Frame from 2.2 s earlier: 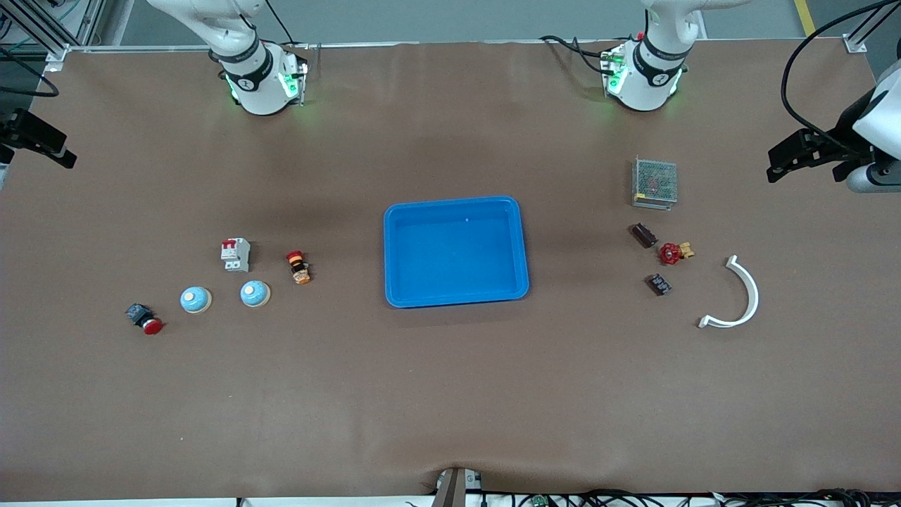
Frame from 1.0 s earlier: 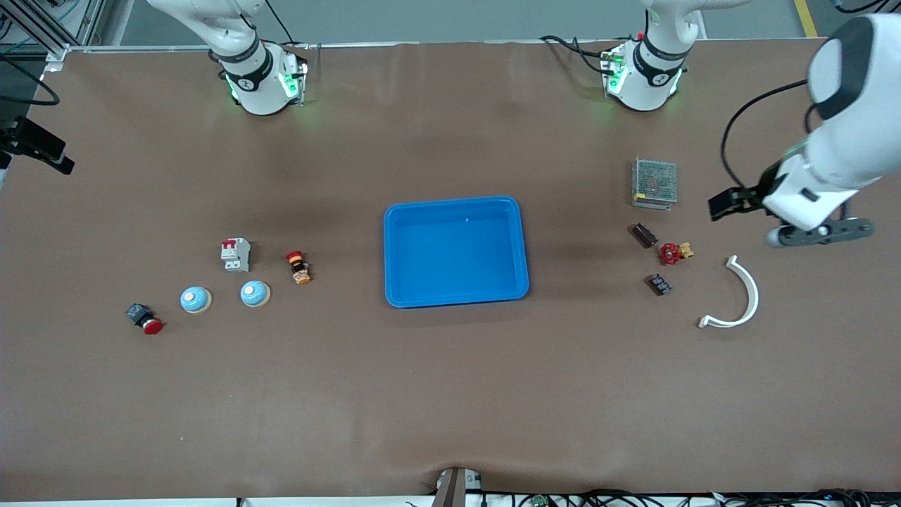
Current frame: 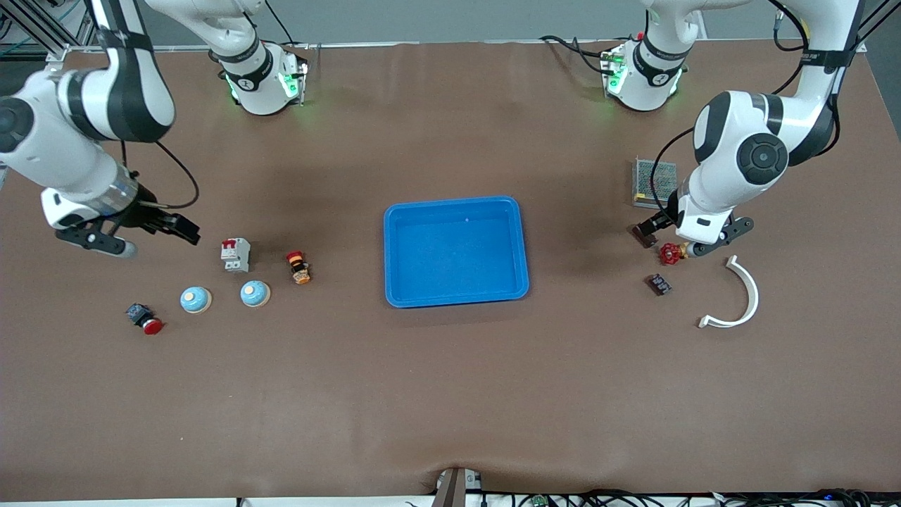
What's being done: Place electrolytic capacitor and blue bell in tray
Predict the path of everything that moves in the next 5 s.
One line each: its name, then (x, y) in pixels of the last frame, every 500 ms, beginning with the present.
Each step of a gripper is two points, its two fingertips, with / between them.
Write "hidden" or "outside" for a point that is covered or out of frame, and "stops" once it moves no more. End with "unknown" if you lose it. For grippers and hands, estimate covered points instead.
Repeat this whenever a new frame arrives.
blue bell: (255, 293) (255, 293) (255, 293) (255, 293) (255, 293) (258, 290) (287, 285) (343, 277) (385, 267) (402, 266) (410, 269)
black electrolytic capacitor: (643, 235) (643, 235) (643, 235) (643, 235) (638, 237) (604, 239) (555, 236) (518, 233) (493, 233) stops
robot's left gripper: (647, 231)/(677, 214) (638, 245)/(665, 225) (638, 248)/(662, 229) (634, 245)/(652, 230) (636, 240)/(644, 233) (598, 246)/(607, 240) (550, 239)/(559, 232) (519, 237)/(527, 229) (491, 231)/(499, 223) (485, 237)/(492, 229) (477, 249)/(493, 230)
robot's right gripper: (157, 231)/(195, 241) (198, 270)/(233, 278) (228, 284)/(262, 292) (236, 294)/(270, 301) (237, 293)/(268, 300) (243, 291)/(266, 297) (269, 283)/(288, 299) (336, 268)/(345, 293) (383, 253)/(385, 280) (409, 252)/(411, 277) (418, 258)/(420, 282)

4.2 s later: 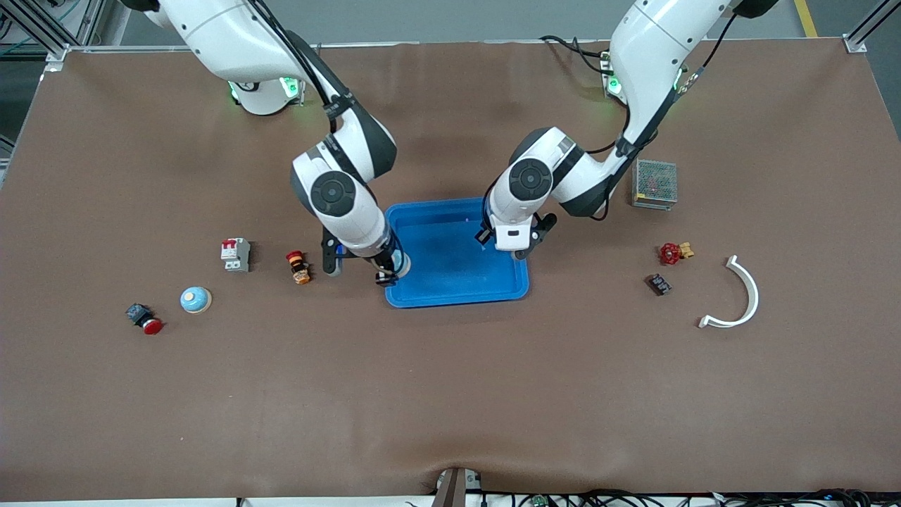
blue bell: (397, 265) (405, 267) (413, 270) stops
black electrolytic capacitor: (657, 284) (657, 284) (657, 284) (657, 284) (657, 284) (657, 284) (657, 284) (652, 285) (618, 286) (574, 280) (536, 273)
robot's left gripper: (487, 233)/(494, 225) (484, 239)/(492, 230) (480, 259)/(501, 233) (548, 280)/(573, 249) (615, 288)/(642, 260) (644, 295)/(671, 270) (650, 292)/(673, 273) (649, 289)/(659, 281) (617, 287)/(627, 278) (579, 283)/(588, 273) (537, 275)/(546, 265)
robot's right gripper: (393, 251)/(395, 277) (415, 255)/(417, 280) (416, 258)/(419, 286) (383, 252)/(399, 284) (314, 270)/(341, 300) (247, 287)/(279, 309) (205, 290)/(241, 305) (176, 299)/(213, 306) (165, 300)/(203, 303) (175, 296)/(211, 297) (176, 295)/(211, 297)

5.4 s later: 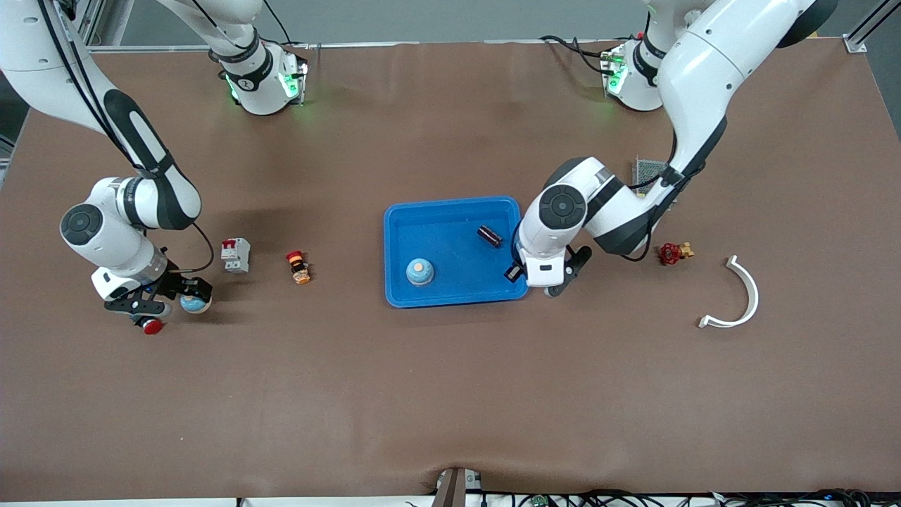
blue bell: (196, 299) (203, 299) (226, 294) (292, 272) (364, 242) (391, 228) (404, 228) (411, 233) stops
black electrolytic capacitor: (517, 272) (503, 270) (496, 269) stops
robot's left gripper: (516, 272)/(525, 262) (495, 271)/(503, 260) (491, 273)/(499, 263) (487, 280)/(504, 259) (495, 292)/(522, 265) (542, 296)/(579, 275) (599, 297)/(643, 282) (638, 293)/(689, 284) (697, 262)/(753, 255) (738, 208)/(798, 201) (761, 181)/(821, 175)
robot's right gripper: (174, 297)/(206, 299) (182, 300)/(205, 303) (209, 292)/(229, 303) (286, 265)/(297, 286) (364, 228)/(371, 250) (384, 215)/(389, 237) (403, 215)/(407, 236) (409, 221)/(413, 242) (411, 224)/(415, 246) (395, 226)/(405, 258) (347, 253)/(369, 283)

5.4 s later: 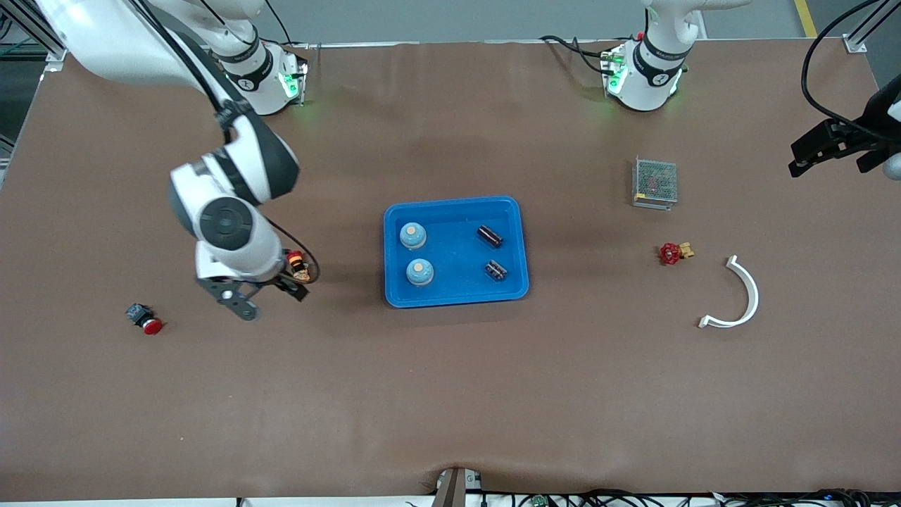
robot's right gripper: (263, 266)/(296, 292) (171, 237)/(221, 254) (89, 199)/(150, 207) (41, 172)/(111, 176) (13, 161)/(83, 164) (9, 152)/(81, 154) (14, 153)/(85, 154) (23, 154)/(91, 156) (25, 162)/(93, 164) (45, 164)/(105, 164) (53, 167)/(109, 167)

